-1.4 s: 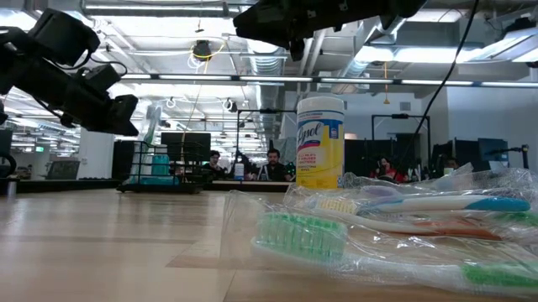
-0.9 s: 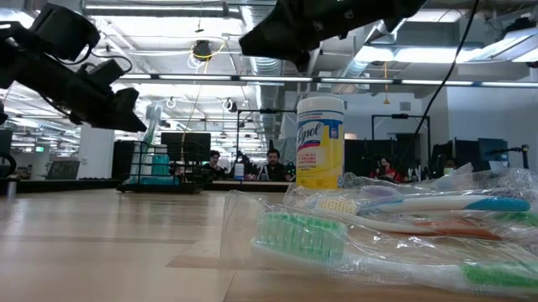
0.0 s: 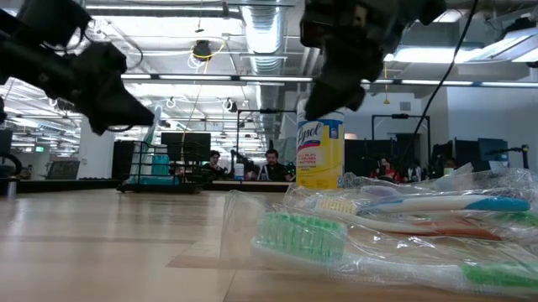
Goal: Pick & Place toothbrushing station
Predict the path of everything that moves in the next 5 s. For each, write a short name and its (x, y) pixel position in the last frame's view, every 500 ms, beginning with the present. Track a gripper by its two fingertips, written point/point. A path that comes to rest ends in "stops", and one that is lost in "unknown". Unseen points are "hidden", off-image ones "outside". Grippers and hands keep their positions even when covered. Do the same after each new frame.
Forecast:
wrapped orange toothbrush: (496, 188) (496, 188) (496, 188) (496, 188) (496, 188) (496, 188) (499, 189) (485, 178) (421, 122) (333, 65) (268, 22)
wrapped light blue toothbrush: (425, 187) (425, 187) (425, 187) (425, 187) (425, 187) (425, 187) (429, 188) (425, 175) (404, 139) hidden hidden
robot's left gripper: (153, 123)/(154, 117) (164, 82)/(162, 74) (179, 91)/(178, 83) (180, 93)/(178, 85) (178, 92)/(176, 83) (179, 91)/(177, 82) (179, 88)/(177, 79) (179, 88)/(177, 79) (180, 85)/(178, 76) (186, 43)/(183, 33) (184, 10)/outside
robot's right gripper: (307, 113)/(307, 120) (390, 146)/(386, 151) (461, 168)/(457, 168) (488, 166)/(486, 166) (524, 168)/(523, 169) (514, 171)/(514, 173) (536, 219)/(536, 216) (517, 216)/(517, 216) (428, 112)/(428, 112) (336, 67)/(336, 67) (266, 20)/(266, 20)

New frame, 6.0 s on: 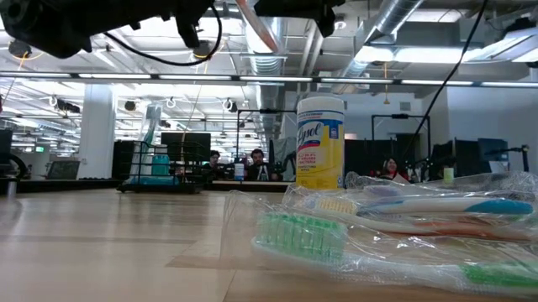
wrapped orange toothbrush: (253, 15) (250, 15) (240, 15) (195, 44) (164, 60) (149, 84) (144, 96) (132, 88) (142, 95) (144, 107) (141, 123)
robot's left gripper: outside outside outside (185, 8)/(185, 8) (165, 35)/(166, 35) (155, 67)/(155, 67) (151, 76)/(152, 76) (140, 72)/(140, 72) (149, 81)/(149, 81) (152, 95)/(152, 95) (150, 111)/(151, 111)
robot's right gripper: (256, 12)/(256, 12) (256, 13)/(256, 13) (257, 22)/(257, 23) (256, 33)/(260, 39) (256, 32)/(260, 38) (249, 48)/(253, 53) stops

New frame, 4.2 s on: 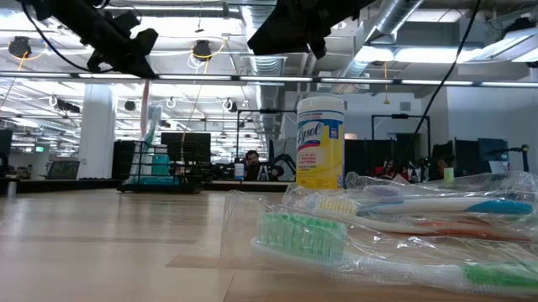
wrapped orange toothbrush: (145, 97) (143, 113) (140, 130) (138, 143) stops
robot's left gripper: (153, 78)/(153, 78) (152, 98)/(153, 97) (150, 116)/(151, 116) (146, 125)/(148, 124) (142, 125)/(150, 124) (138, 117)/(147, 115) (133, 115)/(142, 114) (137, 117)/(145, 115) (133, 115)/(141, 111) (155, 80)/(155, 74) (166, 69)/(163, 61)
robot's right gripper: (249, 47)/(254, 52) (250, 48)/(254, 53) (250, 48)/(254, 53) (250, 48)/(254, 53) (250, 48)/(254, 53) (250, 50)/(254, 54) (251, 50)/(255, 55) (252, 52)/(256, 57) (252, 52)/(256, 57) (287, 93)/(289, 97) (378, 136)/(375, 136)

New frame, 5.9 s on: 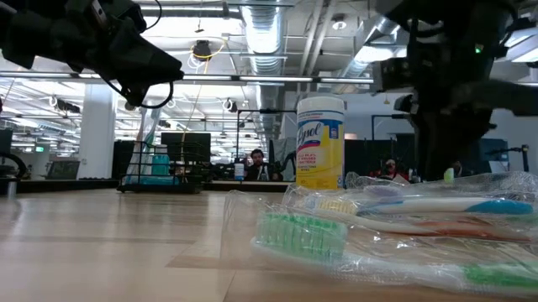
robot's right gripper: (426, 182)/(419, 178) (412, 178)/(407, 174) (410, 186)/(405, 181) (413, 190)/(408, 185) (409, 193)/(404, 187) (404, 214)/(401, 209) (374, 189)/(374, 189) (389, 176)/(389, 176) (398, 151)/(398, 151) (425, 168)/(426, 168) (414, 180)/(423, 181)

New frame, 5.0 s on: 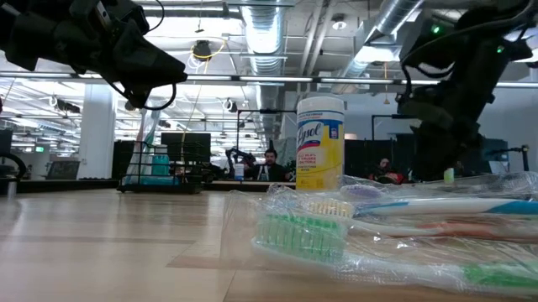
wrapped light blue toothbrush: hidden hidden hidden hidden hidden hidden (371, 174) (340, 129) (319, 91) (304, 59) (299, 48)
robot's left gripper: (186, 77)/(184, 69) (186, 77)/(184, 69) (186, 77)/(184, 70) (186, 77)/(184, 70) (186, 77)/(184, 69) (186, 77)/(184, 69) (186, 77)/(184, 69) (188, 66)/(186, 58) (201, 41)/(198, 31) (242, 34)/(241, 25) (282, 31)/(281, 9)
robot's right gripper: (414, 180)/(423, 181) (409, 201)/(416, 202) (384, 187)/(390, 190) (391, 188)/(398, 193) (388, 207)/(395, 211) (379, 205)/(379, 205) (355, 157)/(355, 157) (339, 101)/(339, 101) (316, 46)/(316, 46) (307, 22)/(307, 22) (307, 21)/(307, 21)

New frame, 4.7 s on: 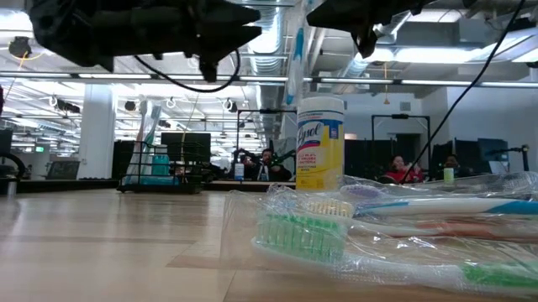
wrapped light blue toothbrush: (298, 46) (299, 48) (301, 48) (301, 46) (302, 48) (306, 51) (266, 55) (216, 67) (185, 75) (162, 78) (147, 88)
robot's left gripper: (261, 30)/(260, 17) (292, 28)/(290, 4) (298, 29)/(299, 9) (297, 34)/(299, 18) (303, 27)/(305, 16) (305, 30)/(305, 29) (270, 38)/(270, 37) (211, 65)/(211, 65) (186, 69)/(187, 69) (165, 66)/(165, 66) (149, 80)/(149, 80)
robot's right gripper: (307, 21)/(307, 21) (307, 21)/(307, 21) (307, 20)/(307, 20) (306, 17)/(306, 17) (305, 15)/(305, 15) (305, 15)/(305, 15) (307, 26)/(307, 32) (307, 30)/(308, 36) (309, 35)/(310, 41) stops

